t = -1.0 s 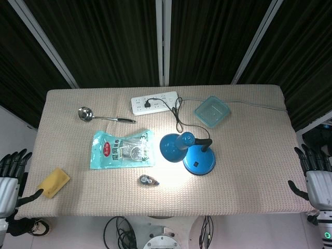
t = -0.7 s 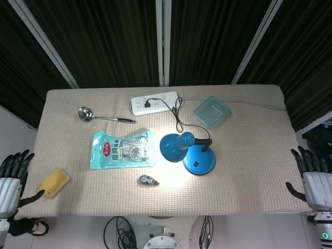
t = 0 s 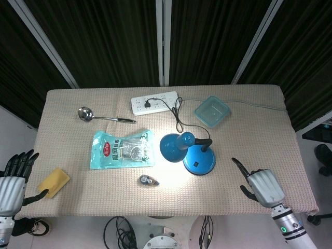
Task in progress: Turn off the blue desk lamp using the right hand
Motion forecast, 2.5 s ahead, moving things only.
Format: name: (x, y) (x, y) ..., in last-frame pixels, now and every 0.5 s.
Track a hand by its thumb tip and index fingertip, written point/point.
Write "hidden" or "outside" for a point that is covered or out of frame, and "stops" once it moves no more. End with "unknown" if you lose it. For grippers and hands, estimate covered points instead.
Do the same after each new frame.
right hand: (241, 186)/(232, 158) (214, 185)/(201, 165) (210, 183)/(196, 164) (209, 182)/(196, 164) (213, 183)/(199, 163) (226, 180)/(215, 157)

